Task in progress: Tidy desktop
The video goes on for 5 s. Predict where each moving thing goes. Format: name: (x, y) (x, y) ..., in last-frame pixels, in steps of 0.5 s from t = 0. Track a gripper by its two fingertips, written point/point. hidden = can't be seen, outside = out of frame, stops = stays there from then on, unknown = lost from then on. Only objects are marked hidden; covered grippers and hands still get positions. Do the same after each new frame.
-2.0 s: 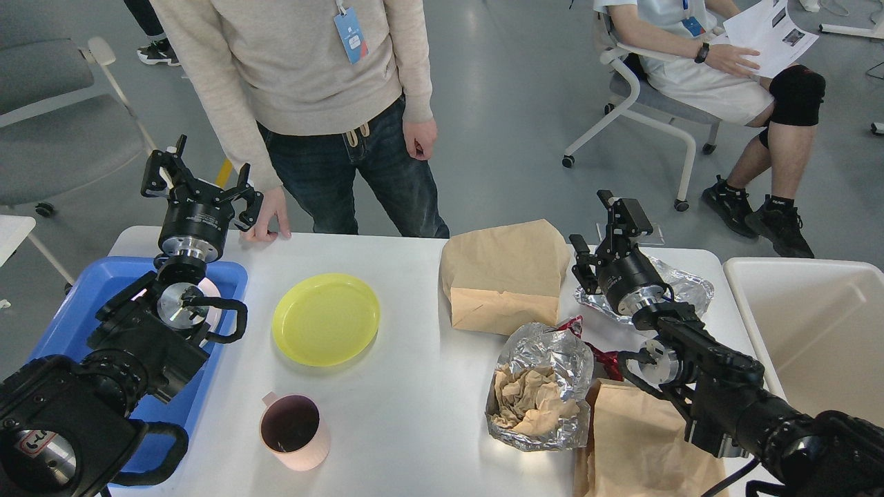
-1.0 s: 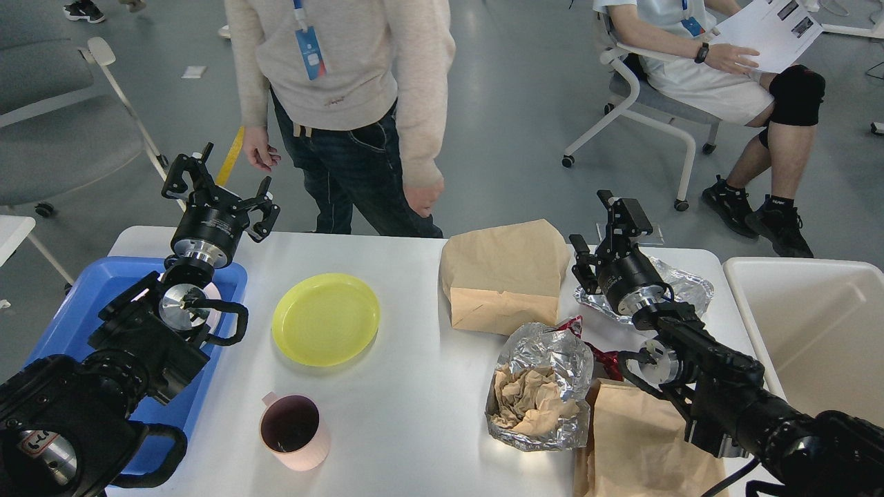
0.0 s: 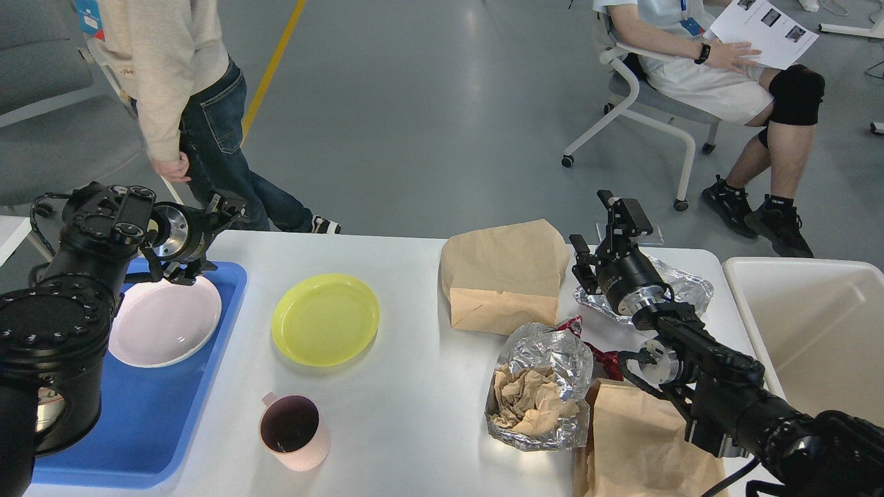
pink mug: (294, 431) (294, 431) (294, 431) (294, 431) (294, 431) (294, 431) (294, 431) (294, 431) (304, 413) (210, 355) (149, 383)
robot's left gripper: (234, 227)/(196, 266) (222, 217)/(162, 231) (255, 234)/(196, 232) (285, 305)/(230, 293) (279, 365)/(219, 357) (287, 397)/(229, 384) (295, 424)/(246, 412) (265, 431)/(262, 430) (274, 413)/(274, 413) (190, 354)/(190, 354) (109, 394)/(109, 394)

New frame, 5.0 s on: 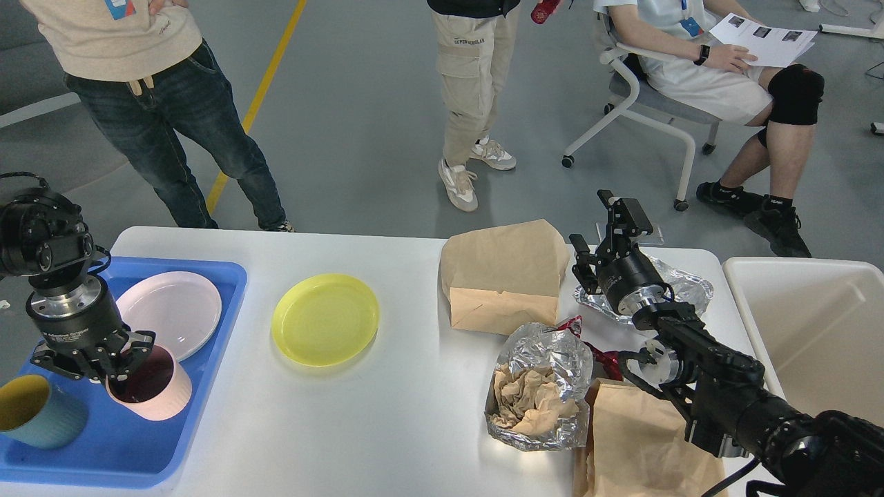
pink mug: (149, 382) (130, 406) (130, 415) stops
yellow plate: (326, 320) (326, 320) (326, 320) (326, 320) (326, 320) (326, 320) (326, 320) (326, 320) (326, 320) (331, 337) (341, 372)
robot's left gripper: (109, 394)/(109, 394) (91, 417)/(91, 417) (104, 420)/(84, 422) (124, 410)/(59, 417) (107, 344)/(32, 348) (251, 266)/(189, 258) (336, 297)/(285, 286) (311, 328)/(259, 323) (307, 344)/(256, 345) (306, 351)/(274, 354) (291, 379)/(291, 379)

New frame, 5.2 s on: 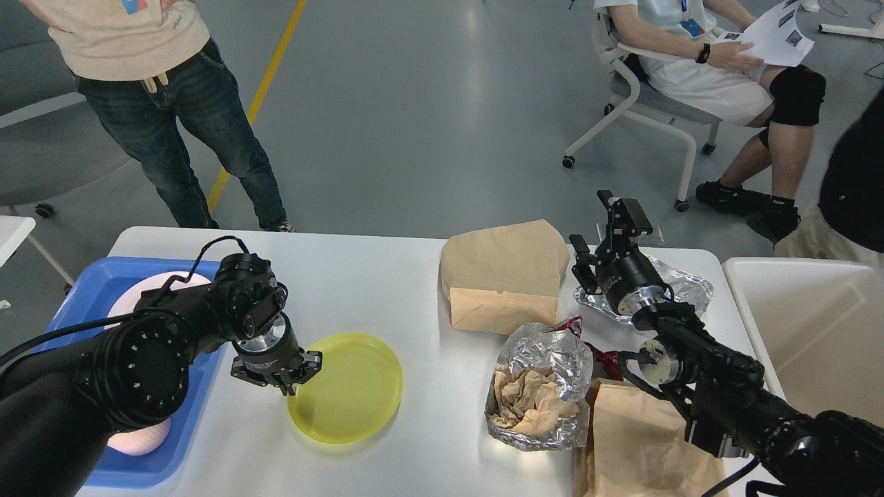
yellow plate: (345, 388) (340, 351) (323, 257) (300, 226) (250, 235) (178, 268) (158, 299) (159, 305) (162, 314) stops
robot's left gripper: (287, 389)/(287, 389) (285, 353)/(285, 353) (274, 267)/(274, 267) (228, 194)/(228, 194) (186, 248)/(186, 248) (103, 291)/(103, 291) (92, 316)/(92, 316) (102, 319)/(92, 323) (112, 294)/(59, 316) (191, 198)/(155, 236) (284, 201)/(284, 251)

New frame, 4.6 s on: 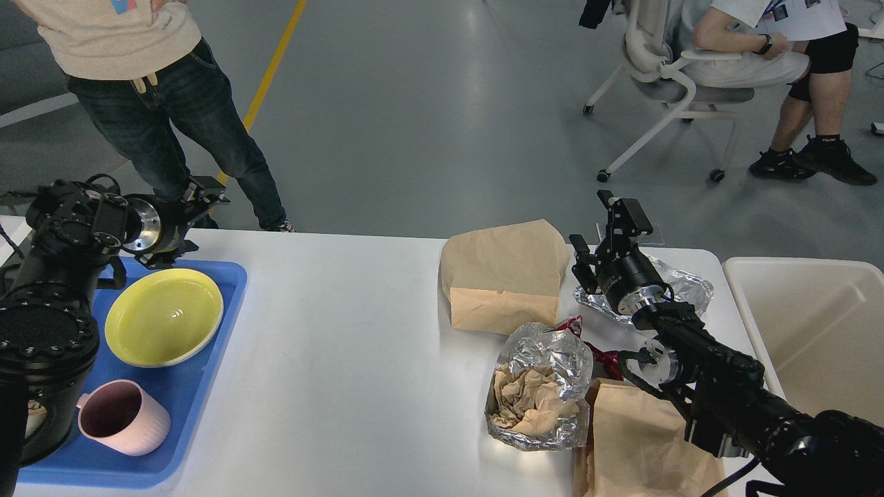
robot's left gripper: (234, 207)/(206, 248) (292, 203)/(304, 252) (244, 191)/(281, 229) (239, 152)/(278, 192) (248, 104)/(289, 147) (234, 117)/(275, 159) (236, 155)/(276, 193) (248, 183)/(287, 220) stops

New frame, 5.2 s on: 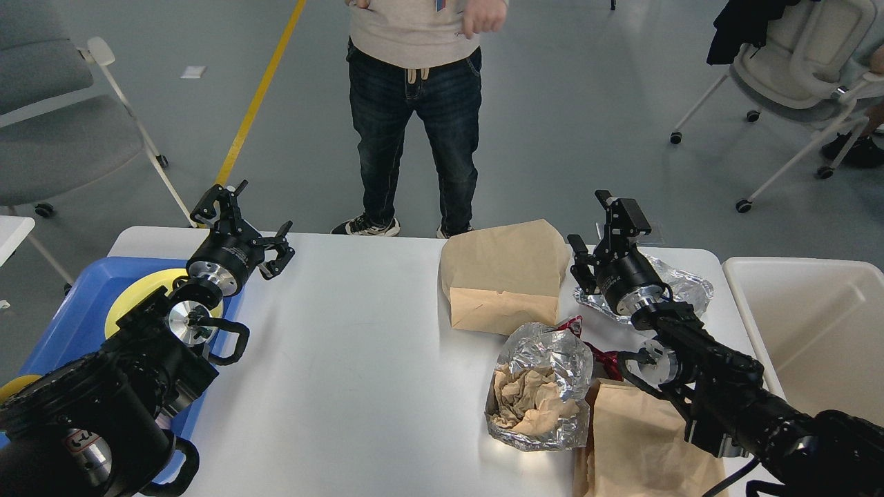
robot's right gripper: (597, 188)/(572, 229) (657, 163)/(631, 205) (673, 162)/(646, 204) (672, 162)/(645, 204) (693, 162)/(665, 204) (618, 195)/(638, 229) (640, 251)/(688, 263) (657, 244)/(719, 245) (676, 288)/(733, 288) (681, 327)/(695, 332) (692, 329)/(692, 329)

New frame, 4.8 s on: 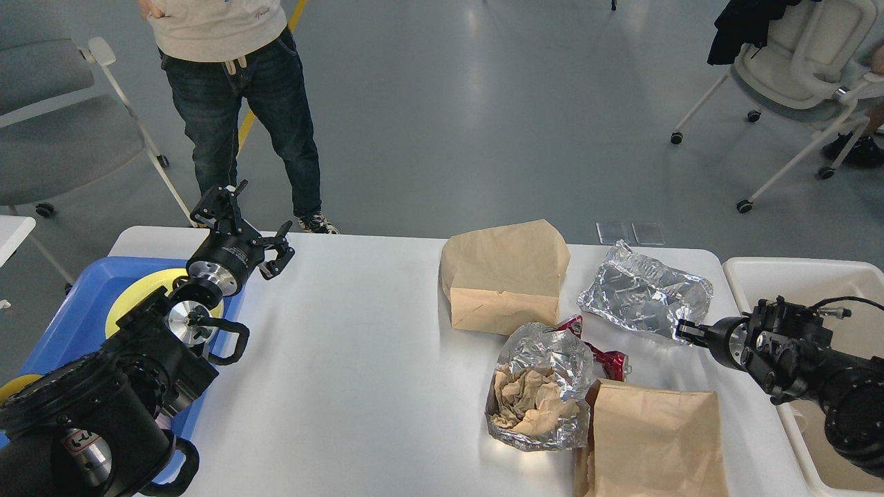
crumpled empty foil tray: (645, 294) (654, 279) (686, 195) (737, 108) (817, 172) (847, 318) hidden hidden hidden hidden hidden
robot's right gripper: (692, 334)/(692, 334) (691, 319)/(691, 319) (734, 234)/(734, 234) (797, 104)/(797, 104) outside outside (876, 340)/outside (632, 210)/(685, 211) (526, 235)/(582, 224) (531, 224)/(589, 221) (529, 244)/(573, 260)

